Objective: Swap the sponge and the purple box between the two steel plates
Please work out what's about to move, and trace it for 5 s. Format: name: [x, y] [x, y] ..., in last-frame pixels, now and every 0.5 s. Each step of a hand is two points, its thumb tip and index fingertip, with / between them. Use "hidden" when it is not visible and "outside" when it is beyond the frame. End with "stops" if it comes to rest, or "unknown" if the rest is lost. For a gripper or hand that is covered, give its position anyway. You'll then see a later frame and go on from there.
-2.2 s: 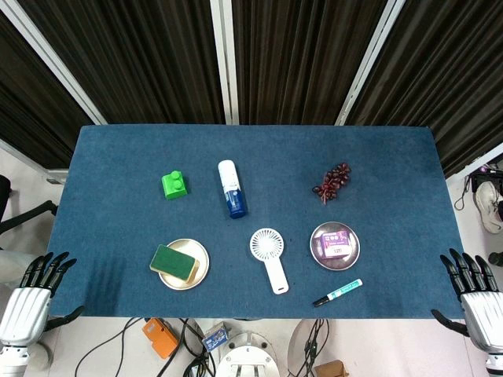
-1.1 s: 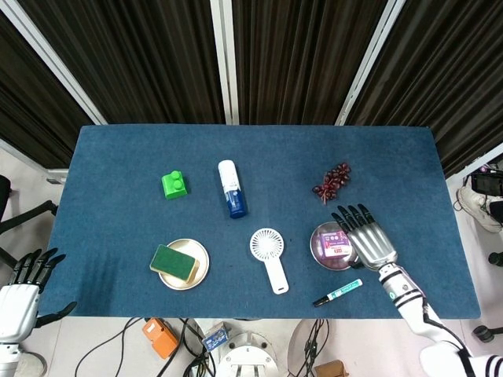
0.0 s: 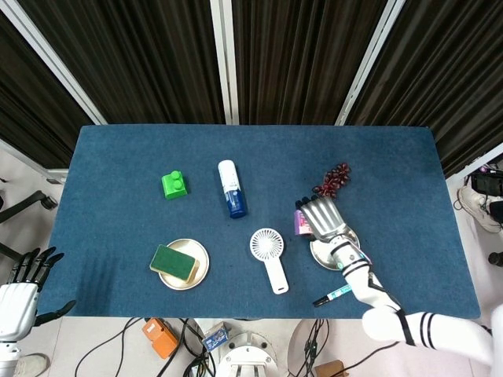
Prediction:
purple box: [308, 222] [289, 219] [281, 225] [277, 227] stops
green and yellow sponge: [174, 264] [174, 264] [174, 264] [174, 264] [174, 264] [174, 264] [175, 265] [185, 268] [221, 283] [255, 296] [257, 295]
left robot hand: [75, 301]/[64, 254] [72, 302]/[60, 254] [73, 302]/[61, 255] [79, 303]/[68, 256] [114, 298]/[118, 254] [163, 289]/[179, 250] [170, 284]/[183, 247] [180, 281]/[191, 251] [214, 293]/[226, 263] [247, 305]/[261, 272] [255, 291]/[270, 254]
right robot hand: [310, 237]/[296, 203] [289, 234]/[274, 202] [282, 240]/[266, 208] [279, 245]/[259, 207] [336, 263]/[322, 215] [409, 292]/[408, 239] [419, 299]/[419, 246] [418, 299]/[418, 245] stops

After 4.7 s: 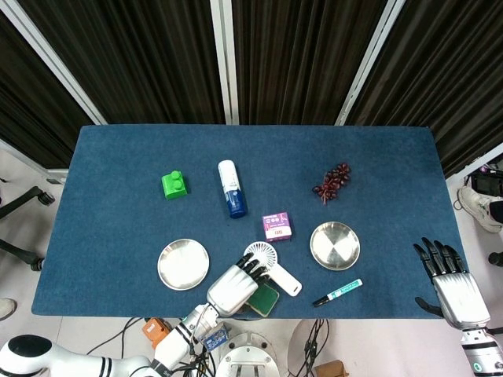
purple box: [277, 227] [277, 227] [277, 227] [277, 227] [277, 227] [278, 229] [213, 253] [185, 260] [180, 264] stops
left robot hand: [250, 306]/[266, 269] [258, 281]/[272, 244] [270, 260]/[281, 218] [279, 247]/[285, 203] [280, 242]/[281, 206] [280, 243]/[281, 212] [215, 269]/[218, 237] [185, 278]/[189, 245] [176, 284]/[180, 244] [146, 270]/[145, 227] [101, 246]/[88, 207]
right robot hand: [416, 298]/[413, 244] [418, 297]/[417, 243] [420, 297]/[421, 242] [424, 297]/[425, 241] [426, 297]/[428, 241] [424, 297]/[426, 242] [420, 299]/[420, 244] [416, 302]/[413, 248] [402, 304]/[395, 252] [347, 304]/[332, 266] [281, 302]/[259, 284]

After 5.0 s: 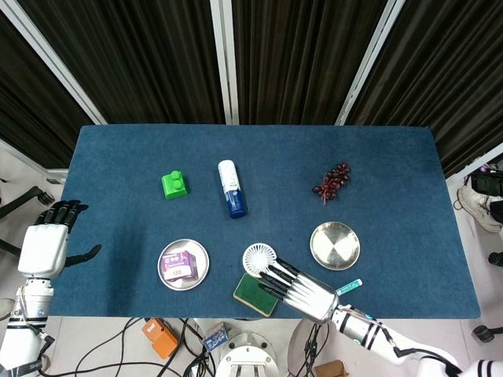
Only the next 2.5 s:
green and yellow sponge: [257, 295] [257, 295] [254, 295] [249, 287] [310, 247] [329, 243]
left robot hand: [101, 246]/[88, 207] [99, 244]/[86, 206] [98, 245]/[84, 205] [97, 244]/[83, 204] [106, 248]/[96, 207] [113, 253]/[106, 213]
right robot hand: [281, 302]/[259, 284] [256, 302]/[234, 282] [251, 302]/[229, 281] [250, 294]/[231, 271] [314, 260]/[297, 228] [340, 259]/[317, 220]

